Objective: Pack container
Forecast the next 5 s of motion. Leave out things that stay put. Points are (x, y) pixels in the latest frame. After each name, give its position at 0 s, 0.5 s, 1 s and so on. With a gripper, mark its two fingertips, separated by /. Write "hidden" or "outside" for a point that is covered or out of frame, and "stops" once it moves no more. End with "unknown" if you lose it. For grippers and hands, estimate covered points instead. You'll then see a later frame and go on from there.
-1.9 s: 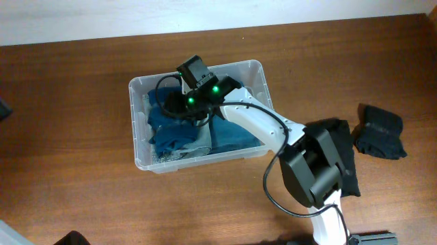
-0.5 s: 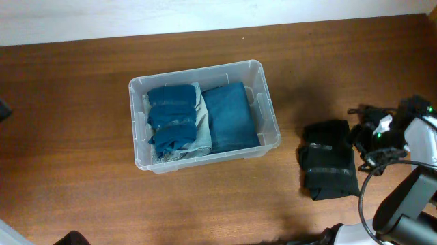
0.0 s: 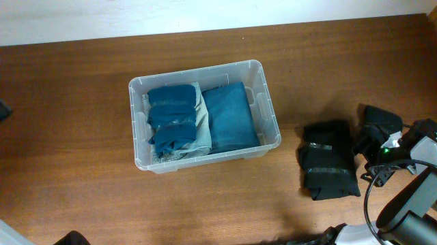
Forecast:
large black taped clothing bundle: (329, 160) (326, 159) (323, 158) (318, 158) (311, 151) (301, 141) (302, 104) (281, 81) (216, 109) (227, 118) (227, 118)
robot's right gripper: (344, 153)/(359, 174) (357, 141)/(369, 163) (340, 147)/(355, 166) (331, 156)/(336, 163) (326, 143)/(328, 149) (306, 148)/(311, 152) (316, 123)/(317, 124) (286, 85)/(286, 85) (219, 103)/(219, 103) (232, 106)/(244, 107) (238, 88)/(238, 88)

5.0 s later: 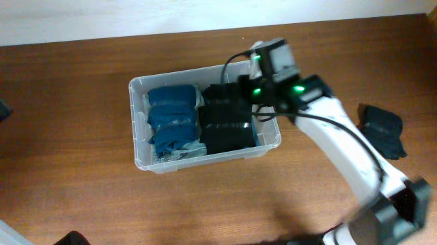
small dark taped clothing bundle: (381, 133) (381, 133) (381, 133) (381, 133) (381, 133) (376, 130) (369, 126) (352, 87) (243, 74) (219, 87) (221, 103)
robot's right gripper: (238, 88)/(238, 88) (226, 112)/(234, 111) (288, 56)/(323, 67) (404, 88)/(430, 117) (393, 120)/(412, 146) (380, 133)/(394, 151) (375, 137)/(377, 141) (366, 97)/(366, 97) (252, 83)/(252, 83) (212, 99)/(212, 99) (225, 125)/(234, 129)

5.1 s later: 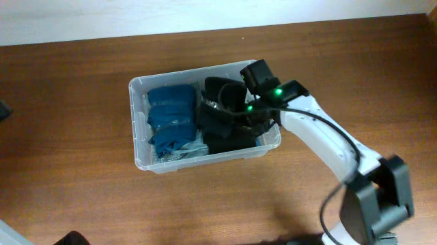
large black taped clothing bundle: (229, 118) (229, 118) (229, 118) (225, 127) (225, 127) (225, 127) (225, 127) (225, 127) (226, 132) stops
small dark taped clothing bundle: (222, 106) (218, 103) (216, 104) (214, 111) (214, 111) (212, 116) (211, 113) (212, 114) (214, 114) stops
clear plastic bin: (203, 116) (203, 116) (203, 116) (200, 122) stops
robot's right gripper: (228, 122)/(241, 125) (234, 84)/(247, 84) (215, 95)/(223, 95) (205, 111)/(221, 107) (206, 107)/(207, 107) (199, 133)/(202, 131) (197, 84)/(209, 79) (206, 103)/(214, 101) (198, 98)/(228, 89) (279, 81)/(327, 74) (356, 84)/(411, 93)

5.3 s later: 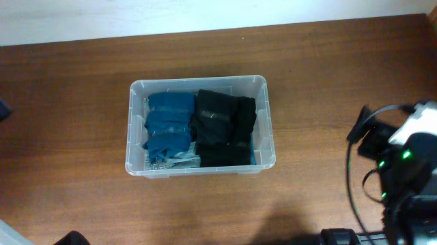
robot's left gripper: outside outside outside outside outside outside/(4, 84) (47, 84)/(102, 85) (88, 138)/(133, 141) (113, 159)/(152, 165) (119, 163)/(156, 170) (120, 163)/(157, 170)
robot's right gripper: (362, 109)/(408, 124) (319, 152)/(354, 158) (308, 160)/(341, 164) stops

